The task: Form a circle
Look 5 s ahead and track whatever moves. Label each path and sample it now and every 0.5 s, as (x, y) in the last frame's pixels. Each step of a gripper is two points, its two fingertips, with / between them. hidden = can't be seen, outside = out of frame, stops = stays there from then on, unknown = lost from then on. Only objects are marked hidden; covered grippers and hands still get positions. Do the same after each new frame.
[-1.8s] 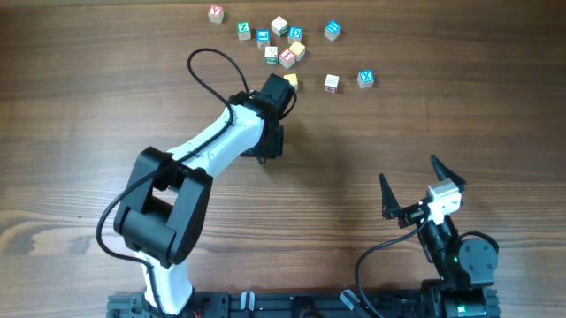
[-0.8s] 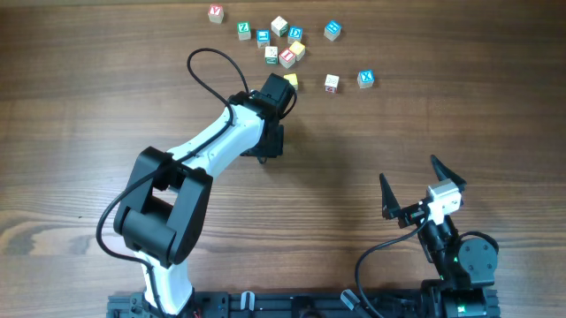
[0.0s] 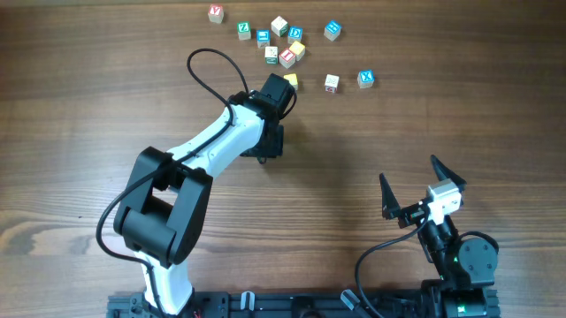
robot's left gripper: (253, 149)/(266, 150) (255, 148)/(269, 149) (250, 147)/(275, 148) (186, 105)/(224, 92) (152, 112)/(188, 92) stops
robot's right gripper: (382, 175)/(429, 157) (382, 175)/(429, 157) (382, 175)/(429, 157) (382, 175)/(429, 157) (382, 175)/(429, 157) (382, 175)/(429, 157) (382, 175)/(429, 157) (381, 175)/(427, 156) (400, 130)/(449, 109) (354, 6)/(384, 5) (293, 52)/(317, 53)

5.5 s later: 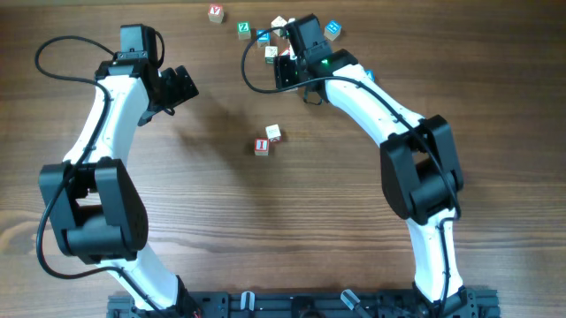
yellow block: (291, 82) hidden hidden hidden (305, 157) (296, 147) (296, 146) hidden hidden (294, 144) (292, 144)
robot's right gripper: (277, 71)/(303, 67) (283, 78)/(299, 76) (296, 75)/(306, 73) (312, 123)/(322, 121) (293, 150)/(301, 146) (286, 147)/(302, 136) (294, 155)/(306, 148) (289, 150)/(304, 140) (292, 149)/(301, 141) (290, 148)/(299, 139) (289, 144)/(297, 138)

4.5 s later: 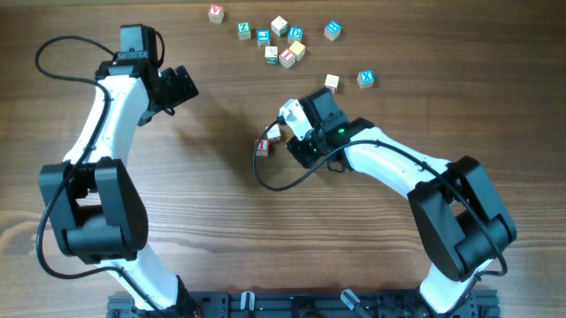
robot's right gripper: (290, 149)/(300, 139) (289, 143)/(297, 137) (289, 148)/(296, 142) (287, 147)/(294, 141) (286, 146)/(294, 141) (287, 146)/(298, 140) (288, 146)/(298, 141) (283, 151)/(294, 144) (283, 148)/(295, 142) (280, 127)/(295, 119) (283, 53)/(283, 53)

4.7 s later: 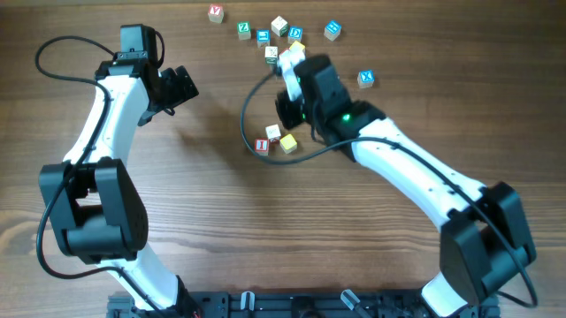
white block with red markings: hidden hidden hidden hidden hidden hidden hidden (287, 149) (275, 175) (271, 176) hidden
robot's right gripper: (279, 90)/(280, 89) (285, 59)/(286, 59) (314, 67)/(347, 69) (308, 68)/(347, 71) (313, 73)/(340, 76) (328, 77)/(334, 77) (331, 69)/(338, 70) (280, 142)/(288, 143) (272, 165)/(280, 166) (265, 165)/(279, 167) (263, 172)/(278, 175)

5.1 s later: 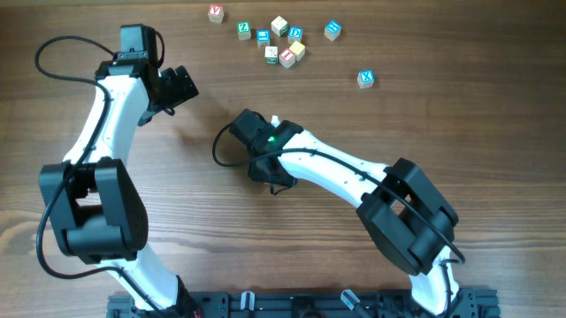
robot's right gripper: (264, 173)/(279, 175) (269, 168)/(279, 170) (264, 164)/(283, 168) (263, 162)/(277, 165) (267, 161)/(280, 164) (263, 159)/(281, 162) (265, 160)/(277, 163) (267, 161)/(278, 163) (269, 159)/(281, 161) (265, 158)/(280, 161) (260, 146)/(283, 150)

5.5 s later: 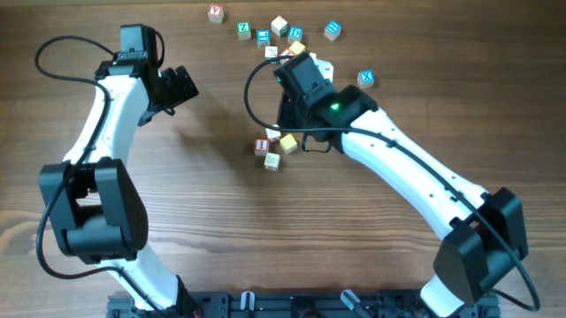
robot's right gripper: (295, 111)/(295, 111) (313, 112)/(331, 116) (308, 110)/(335, 117) (311, 112)/(340, 119) (310, 108)/(340, 115) (309, 108)/(340, 115) (310, 108)/(341, 116) (314, 101)/(347, 109) (350, 70)/(384, 75) (360, 66)/(386, 65) (360, 71)/(373, 70)

